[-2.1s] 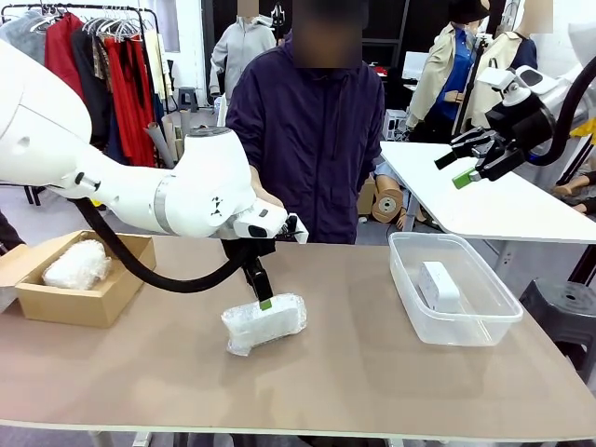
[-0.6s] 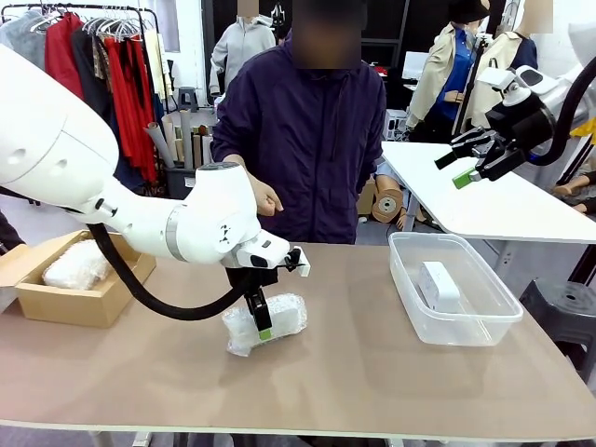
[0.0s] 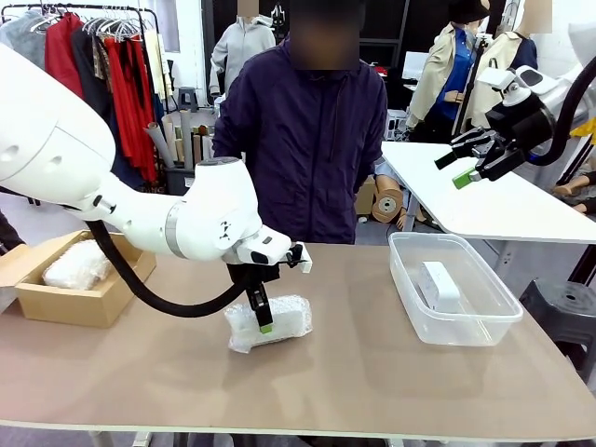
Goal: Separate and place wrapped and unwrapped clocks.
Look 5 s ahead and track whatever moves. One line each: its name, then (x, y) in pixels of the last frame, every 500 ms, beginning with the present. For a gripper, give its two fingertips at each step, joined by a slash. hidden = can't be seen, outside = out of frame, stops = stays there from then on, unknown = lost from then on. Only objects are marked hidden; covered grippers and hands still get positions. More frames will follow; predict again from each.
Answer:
bubble-wrapped white clock: (268, 322) (276, 310) (281, 299) (278, 281) (274, 263) (270, 245) (276, 212) (283, 179) (280, 167) (276, 167) (272, 168)
robot's left gripper: (268, 328)/(263, 314) (276, 315)/(270, 300) (282, 307)/(275, 291) (278, 297)/(271, 282) (279, 293)/(272, 278) (269, 253)/(262, 237) (276, 222)/(268, 206) (284, 183)/(274, 170) (284, 177)/(273, 165) (285, 178)/(274, 166) (280, 177)/(268, 166)

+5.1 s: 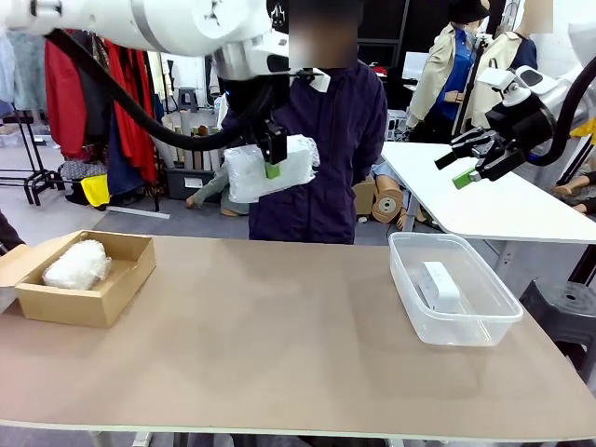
bubble-wrapped white clock: (271, 168) (208, 153) (145, 139) (122, 136) (123, 138) (127, 164) (132, 200) (124, 220) (116, 228) (118, 229) (117, 233)
robot's left gripper: (273, 174)/(261, 163) (218, 138)/(202, 126) (138, 136)/(119, 122) (132, 146)/(112, 130) (133, 146)/(114, 131) (134, 169)/(115, 155) (145, 208)/(128, 197) (126, 226)/(107, 220) (125, 230)/(106, 226) (126, 232)/(107, 228) (130, 229)/(111, 225)

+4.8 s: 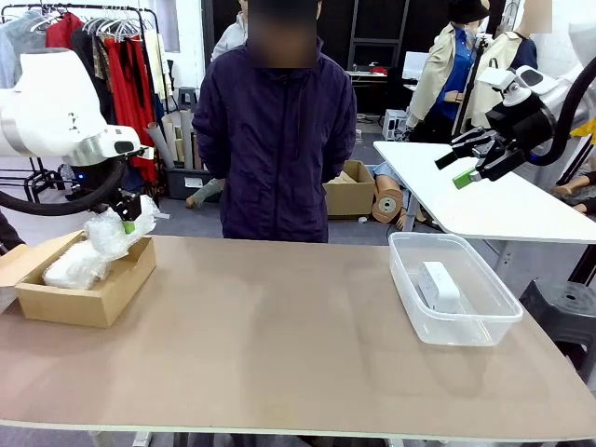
bubble-wrapped white clock: (120, 229) (111, 239) (108, 249) (110, 258) (110, 265) stops
robot's left gripper: (130, 230)/(112, 225) (119, 238)/(100, 234) (117, 249)/(99, 246) (122, 261)/(104, 257) (122, 267)/(104, 263) (124, 270)/(101, 265) (123, 255)/(90, 249) (118, 244)/(83, 238) (118, 246)/(84, 241) (116, 259)/(92, 253) (104, 231)/(107, 224)

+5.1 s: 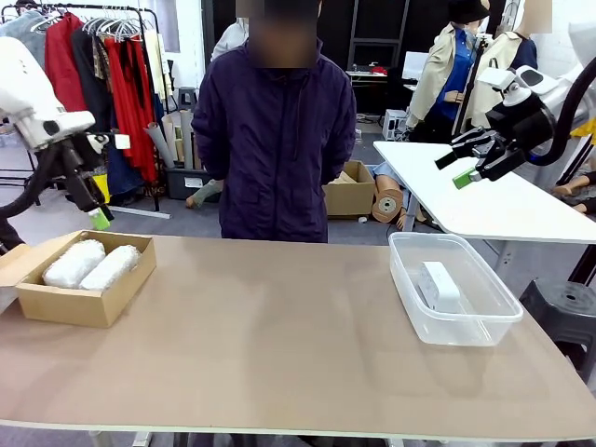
robot's left gripper: (105, 225)/(113, 217) (105, 185)/(125, 174) (105, 183)/(125, 171) (119, 184)/(135, 167) (137, 191)/(149, 170) stops

